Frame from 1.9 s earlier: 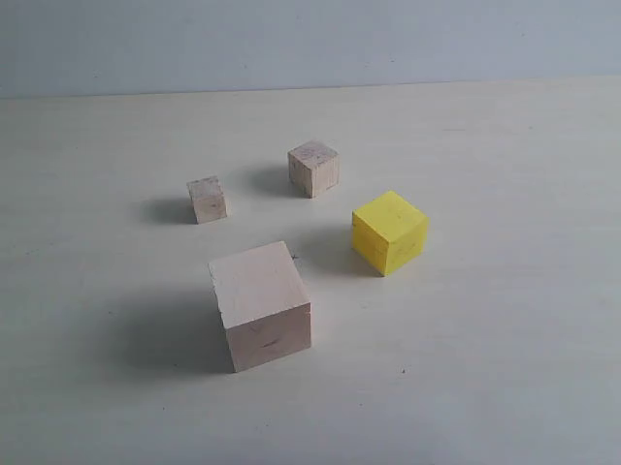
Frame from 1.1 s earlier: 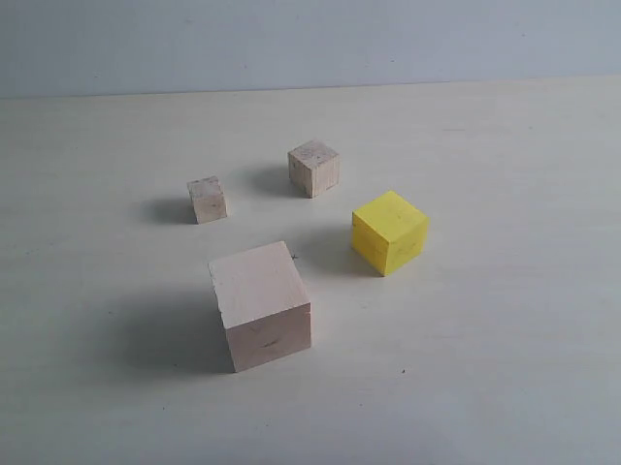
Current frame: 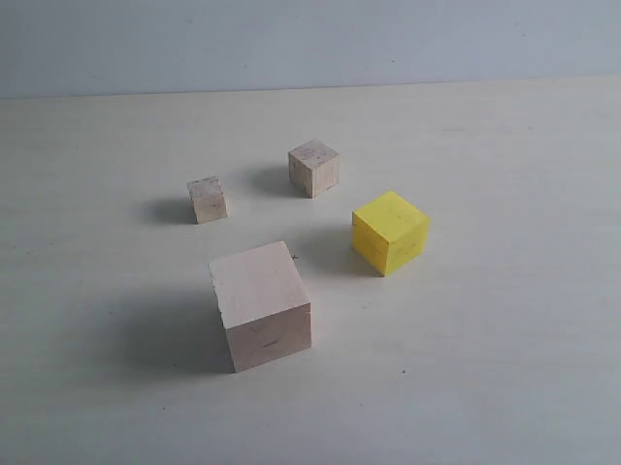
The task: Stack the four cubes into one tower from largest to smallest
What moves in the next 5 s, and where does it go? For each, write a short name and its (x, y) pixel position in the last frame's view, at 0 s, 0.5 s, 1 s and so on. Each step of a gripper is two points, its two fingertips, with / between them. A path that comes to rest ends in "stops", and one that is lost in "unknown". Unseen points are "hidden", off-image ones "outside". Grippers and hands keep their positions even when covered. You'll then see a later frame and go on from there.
large wooden cube: (260, 306) (260, 306) (260, 306) (260, 306) (260, 306) (261, 304) (268, 293) (275, 281) (293, 254) (301, 242) (301, 242)
robot's left gripper: outside outside outside outside (23, 225)/(24, 225) (122, 329)/(123, 329) (205, 386)/(206, 386) (243, 338)/(243, 338) (264, 293)/(265, 293) (263, 282)/(263, 282) (267, 284)/(267, 284)
robot's right gripper: outside outside outside outside (555, 201)/(555, 201) (550, 183)/(550, 183) (548, 202)/(548, 202) (548, 204)/(548, 204) (550, 204)/(550, 204) (551, 203)/(551, 203) (552, 210)/(553, 210)

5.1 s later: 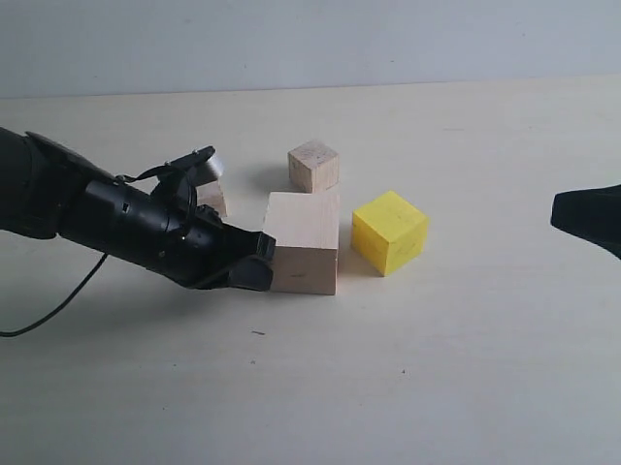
yellow cube: (390, 232) (390, 232) (390, 232) (390, 232) (390, 232) (390, 232) (390, 232) (390, 232) (390, 232) (390, 232) (385, 212)
robot's left gripper: (271, 284)/(271, 284) (301, 297)/(301, 297) (312, 284)/(312, 284) (315, 268)/(315, 268) (311, 267)/(311, 267) (300, 275)/(305, 275) (240, 176)/(246, 176) (193, 116)/(200, 118) (179, 111)/(187, 112) (186, 116)/(193, 117) (191, 120)/(198, 121)
robot's right gripper: (552, 211)/(553, 211) (553, 218)/(553, 218) (553, 223)/(554, 223) (554, 229)/(554, 229) (554, 229)/(554, 229) (554, 230)/(555, 230) (529, 248)/(529, 248) (451, 149)/(455, 147) (359, 208)/(426, 168) (359, 241)/(423, 202) (371, 240)/(411, 215)

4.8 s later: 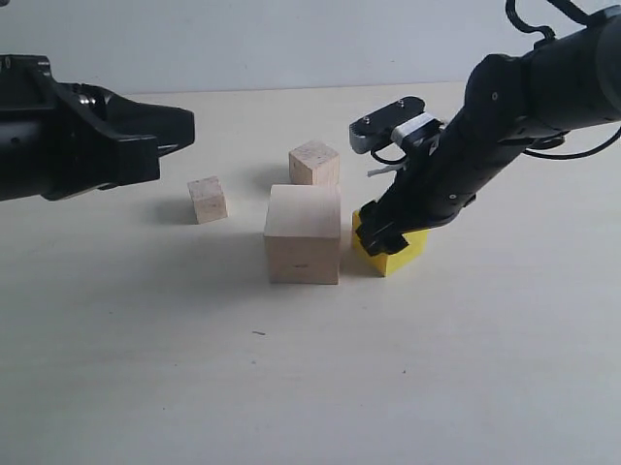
yellow cube: (390, 232) (378, 182) (364, 142) (343, 150) (309, 169) (310, 178) (308, 184) stops
robot's left gripper: (191, 119)/(198, 121) (190, 118)/(197, 119) (158, 110)/(165, 112) (163, 182)/(169, 186) (151, 184)/(157, 188) (151, 189)/(157, 194) stops
robot's right gripper: (369, 247)/(417, 216) (371, 210)/(412, 183) (356, 143)/(385, 104) (351, 170)/(347, 121) (317, 188)/(313, 139) (318, 197)/(315, 150) (316, 197)/(314, 150) (313, 206)/(312, 160) (313, 206)/(312, 160) (308, 207)/(311, 154) (306, 206)/(312, 155)

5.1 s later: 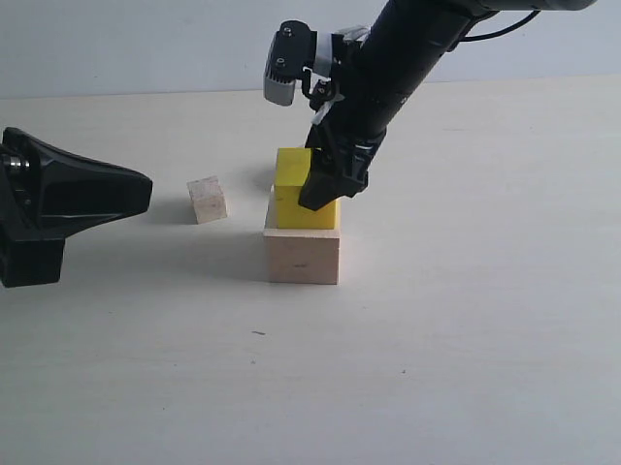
medium wooden cube: (313, 169) (313, 169) (313, 169) (313, 169) (313, 169) (313, 169) (313, 169) (313, 169) hidden (326, 164) (351, 157)
robot's left gripper: (149, 188)/(154, 193) (148, 189)/(154, 193) (148, 187)/(154, 192) (147, 186)/(153, 189) (154, 213)/(160, 215) (155, 218)/(161, 219) (152, 224)/(158, 226) (152, 229)/(157, 231) (151, 238)/(157, 241) (150, 246)/(156, 249) (151, 249)/(156, 252)
robot's right gripper: (306, 205)/(311, 154) (299, 207)/(315, 141) (277, 126)/(303, 51) (333, 19)/outside (391, 41)/(457, 27) (324, 63)/(373, 68) (313, 117)/(352, 117) (293, 136)/(328, 130) (294, 162)/(329, 154) (308, 165)/(337, 163) (355, 143)/(384, 141)

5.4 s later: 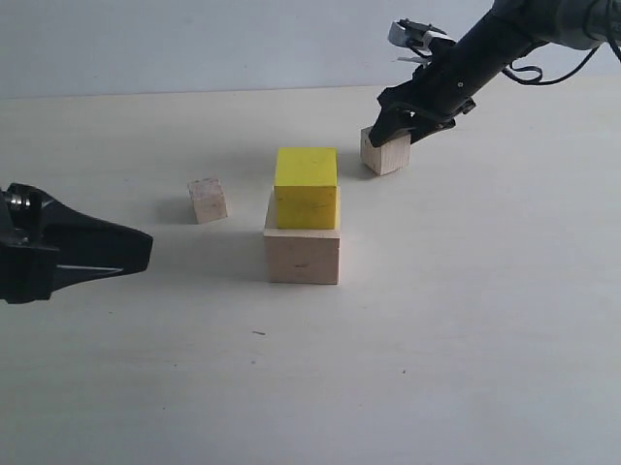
medium wooden cube: (385, 149) (386, 151) (385, 152) (385, 152) (385, 152) (385, 152) (384, 153) (386, 145) (391, 93) (361, 48) (323, 100)
robot's left gripper: (149, 250)/(155, 253) (148, 251)/(154, 254) (146, 252)/(152, 255) (137, 257)/(142, 261) (134, 258)/(139, 262) (124, 269)/(129, 274) (121, 270)/(126, 274) (120, 270)/(126, 275) (116, 256)/(121, 261) (94, 227)/(100, 233) (64, 257)/(69, 265)
robot's right gripper: (374, 141)/(403, 140) (374, 142)/(403, 142) (367, 154)/(406, 154) (370, 110)/(411, 109) (352, 88)/(398, 79) (357, 120)/(401, 104) (360, 144)/(402, 127) (366, 152)/(397, 141) (377, 73)/(405, 54) (348, 55)/(368, 23) (318, 112)/(326, 71)

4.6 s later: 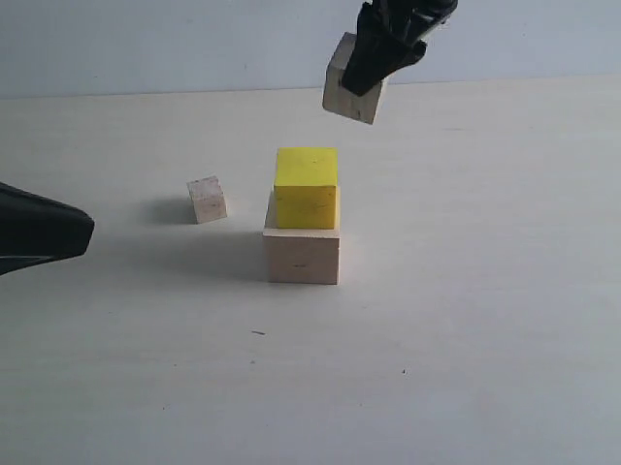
medium wooden cube: (355, 79) (314, 105) (312, 103) (313, 120) (311, 128) (308, 127) (307, 124) (306, 126) (305, 130) (305, 133) (305, 135)
robot's left gripper: (89, 231)/(94, 237) (61, 261)/(66, 268) (61, 269)/(66, 277) (60, 281)/(65, 289) stops
robot's right gripper: (347, 90)/(362, 54) (309, 122)/(315, 79) (309, 121)/(302, 72) (310, 142)/(305, 99) (308, 145)/(303, 102) (306, 143)/(302, 99) (305, 141)/(300, 97) (303, 144)/(299, 101) (307, 149)/(303, 107) stops

